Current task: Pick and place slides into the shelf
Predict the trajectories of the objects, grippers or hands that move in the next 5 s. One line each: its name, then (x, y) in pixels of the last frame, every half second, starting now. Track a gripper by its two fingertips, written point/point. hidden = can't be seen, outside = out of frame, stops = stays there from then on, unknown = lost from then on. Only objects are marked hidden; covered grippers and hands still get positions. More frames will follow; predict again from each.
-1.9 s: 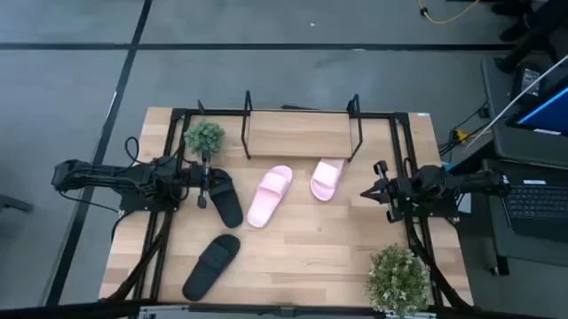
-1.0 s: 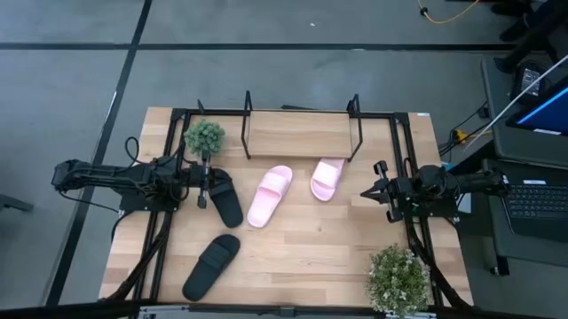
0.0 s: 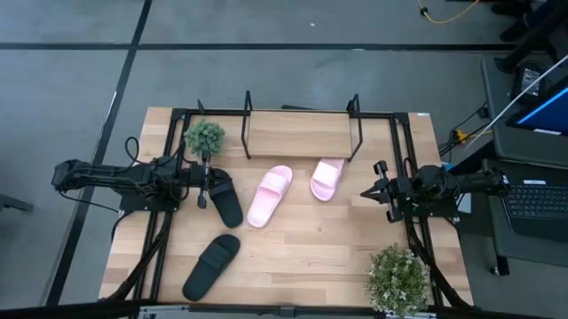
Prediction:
robot's left gripper: (233, 180)/(233, 180) (233, 180)/(233, 180) (233, 180)/(233, 180) (233, 180)/(233, 180) (233, 180)/(233, 180) (233, 180)/(233, 180) (233, 180)/(233, 180) (233, 179)/(233, 179) (232, 179)/(232, 179) (231, 188)/(231, 188) (232, 191)/(232, 191)

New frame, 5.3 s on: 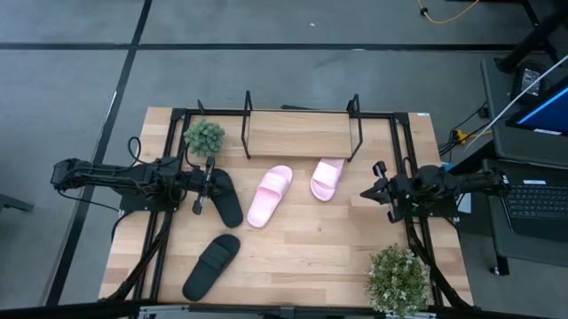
robot's right gripper: (361, 195)/(361, 195) (368, 190)/(367, 189) (352, 190)/(352, 189) (338, 193)/(338, 192) (333, 200)/(333, 199) (331, 205)/(331, 204) (328, 202)/(328, 201) (326, 198)/(327, 193) (326, 196)/(327, 189) (326, 188)/(328, 182) (326, 185)/(328, 180)

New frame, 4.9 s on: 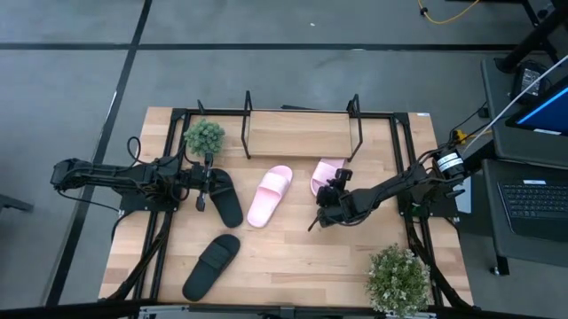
robot's right gripper: (326, 185)/(328, 180) (326, 185)/(328, 181) (326, 188)/(328, 180) (327, 186)/(330, 178) (328, 184)/(329, 179) (324, 187)/(326, 181) (318, 188)/(319, 182) (323, 196)/(324, 191) (319, 199)/(320, 193) (326, 197)/(327, 193) (325, 196)/(330, 189)

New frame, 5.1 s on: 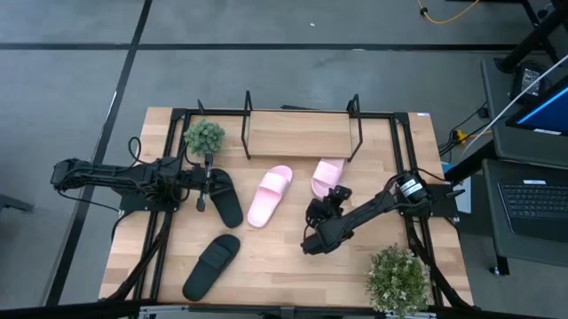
robot's right gripper: (327, 196)/(332, 189) (328, 195)/(334, 186) (325, 193)/(331, 184) (326, 185)/(333, 176) (324, 185)/(330, 176) (325, 186)/(331, 177) (327, 186)/(333, 177) (326, 182)/(332, 172) (325, 180)/(332, 171) (328, 176)/(330, 173) (330, 183)/(330, 182)

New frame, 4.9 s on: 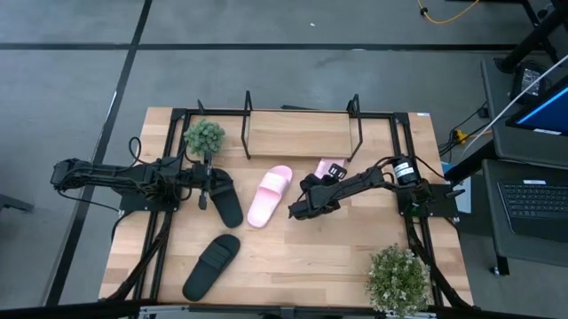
pink slide sandal: (328, 172) (320, 182) (311, 196) (309, 205) (308, 205) (296, 191) (292, 157) (285, 142) (281, 135) (273, 134) (267, 134)
robot's right gripper: (330, 179)/(330, 179) (321, 192)/(321, 192) (315, 204)/(315, 204) (316, 205)/(316, 204) (313, 201)/(313, 200) (302, 191)/(302, 190) (297, 163)/(298, 162) (290, 144)/(290, 143) (281, 137)/(282, 137) (277, 131)/(277, 131) (272, 128)/(272, 127)

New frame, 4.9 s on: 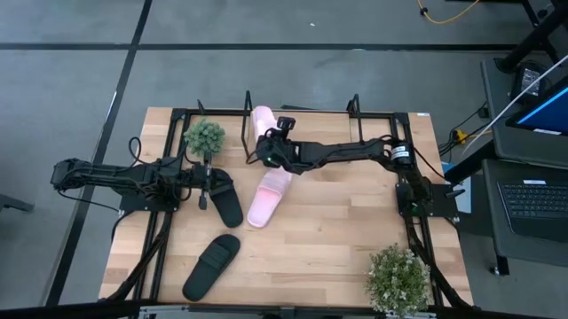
robot's right gripper: (271, 129)/(272, 129) (271, 129)/(271, 129) (267, 127)/(268, 127) (271, 127)/(272, 126) (271, 126)/(271, 126) (268, 129)/(269, 128) (265, 135)/(266, 135) (266, 140)/(266, 137) (265, 144)/(265, 140) (264, 147)/(265, 138) (259, 148)/(260, 138)

